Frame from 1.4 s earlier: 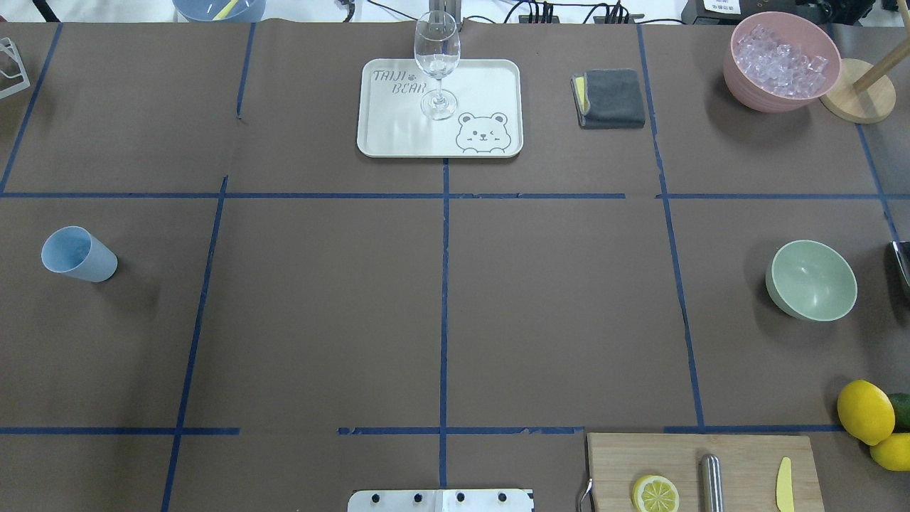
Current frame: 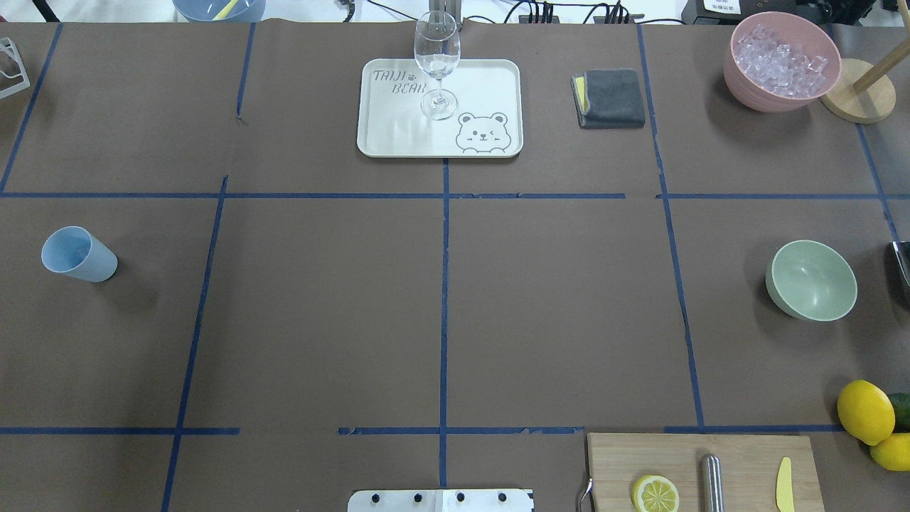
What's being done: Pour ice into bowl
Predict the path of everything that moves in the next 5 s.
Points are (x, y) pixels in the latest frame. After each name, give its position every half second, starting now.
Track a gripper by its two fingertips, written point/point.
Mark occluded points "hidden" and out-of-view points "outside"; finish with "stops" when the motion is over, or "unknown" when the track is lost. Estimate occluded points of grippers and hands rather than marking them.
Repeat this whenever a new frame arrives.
green bowl: (812, 280) (812, 280) (812, 280) (812, 280) (812, 280) (812, 280) (800, 276) (779, 268) (648, 236) (476, 238) (352, 247)
robot's right gripper: outside outside outside (891, 262)/outside (849, 270)/(889, 257) (827, 277)/(867, 266) (829, 278)/(839, 274) (807, 259)/(809, 258) (678, 232)/(680, 232) (510, 238)/(512, 237) (382, 251)/(384, 251)

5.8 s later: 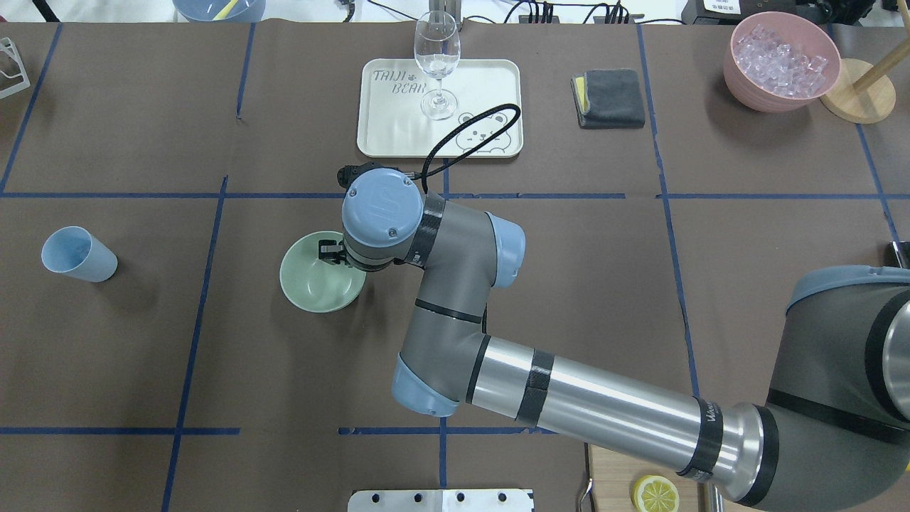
robot's left gripper: outside outside outside outside outside outside/(0, 147) outside/(39, 218) (17, 251)/(72, 258) (35, 278)/(89, 285) (41, 285)/(94, 292) (60, 279)/(112, 286)
robot's right gripper: (353, 262)/(375, 262) (361, 202)/(415, 204) (484, 126)/(538, 121) (688, 84)/(736, 66) (876, 117)/outside outside outside outside outside stops

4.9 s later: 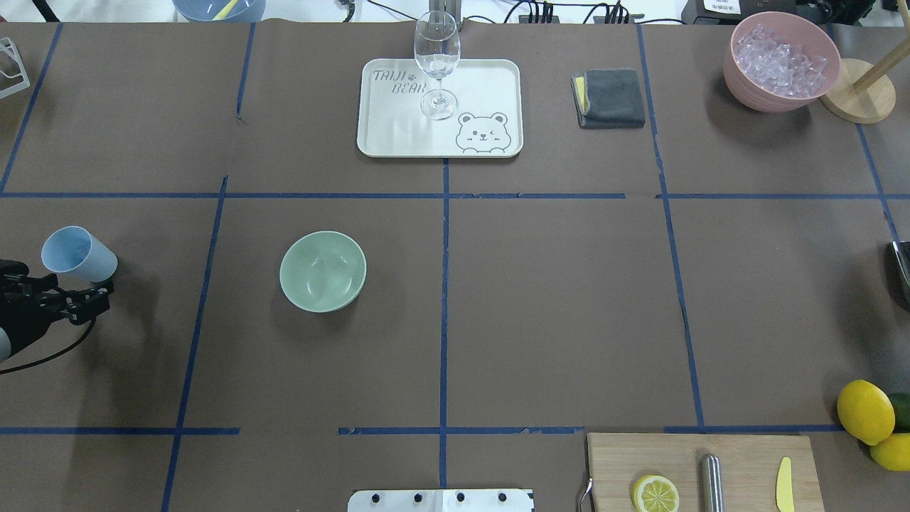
light blue cup: (80, 255) (80, 255) (80, 255) (84, 246) (88, 238) (90, 230) (90, 210) (131, 174) (188, 169) (242, 177) (249, 184)
clear ice cubes: hidden hidden hidden hidden hidden hidden (94, 212) (133, 180) (187, 174) (238, 179) (241, 184)
robot's left gripper: (58, 280)/(110, 286) (64, 277)/(116, 286) (57, 256)/(110, 265) (67, 245)/(119, 253) (79, 242)/(121, 249) (85, 237)/(121, 243) (81, 212)/(118, 227) (123, 163)/(157, 192) (180, 142)/(212, 173) (223, 160)/(251, 193) (228, 159)/(244, 194)

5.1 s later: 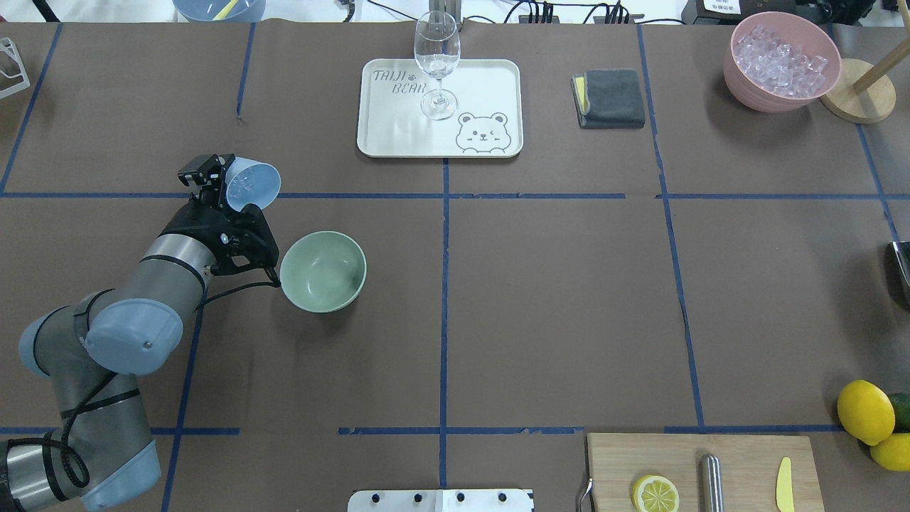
light blue cup: (250, 185) (263, 201) (266, 213) (258, 208) (251, 202) (251, 205) (251, 209) (256, 210) (265, 212) (265, 206) (233, 184)
clear ice cubes: (242, 185) hidden hidden hidden hidden hidden (333, 274) stops
robot's left gripper: (231, 163)/(246, 197) (247, 178)/(254, 211) (254, 190)/(256, 221) (254, 189)/(252, 218) (243, 179)/(239, 207) (242, 181)/(237, 207) (245, 189)/(239, 213) (249, 189)/(244, 214) (251, 185)/(248, 211) (266, 191)/(277, 222) (243, 182)/(269, 215)

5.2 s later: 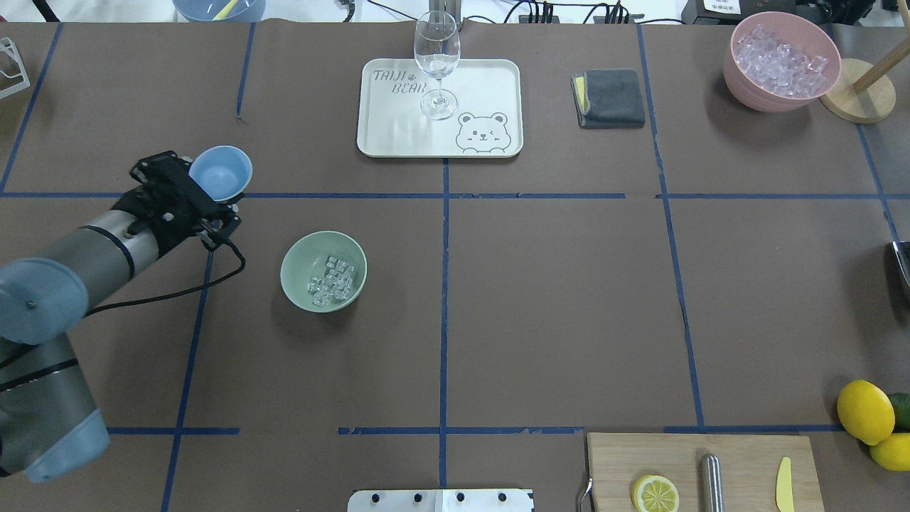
light blue cup: (220, 175) (131, 195) (61, 216) (58, 235) (66, 250) (74, 258) (75, 261) stops
robot's left gripper: (205, 166)/(236, 198) (101, 190)/(142, 208) (53, 226)/(93, 226) (54, 244)/(92, 244) (62, 258)/(100, 258) (64, 263)/(110, 265) (54, 257)/(108, 263) (7, 206)/(64, 224) outside outside outside
robot's right gripper: outside outside outside outside outside outside outside outside outside (853, 160)/(899, 145) (682, 178)/(734, 172)

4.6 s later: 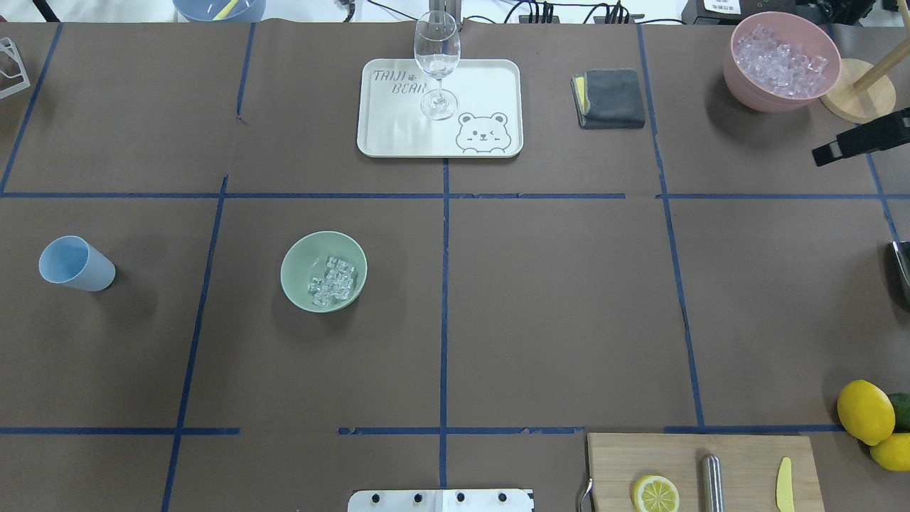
green bowl: (323, 272) (323, 272) (323, 272) (323, 272) (323, 272) (323, 272) (324, 278) (329, 265) (335, 250) (459, 219) (594, 226)
clear ice cubes: (331, 282) (331, 282) (331, 282) (331, 282) (331, 282) (331, 282) (333, 287) (337, 276) (342, 263) (460, 233) (588, 239)
robot's right gripper: (815, 159)/(862, 147) (632, 190)/(687, 186) (473, 252)/(537, 242) (368, 272)/(428, 266) (349, 264)/(401, 260) (351, 272)/(396, 269) (361, 277)/(375, 276) (356, 277)/(359, 277) (372, 255)/(375, 255) (496, 217)/(498, 217) (635, 227)/(638, 227)

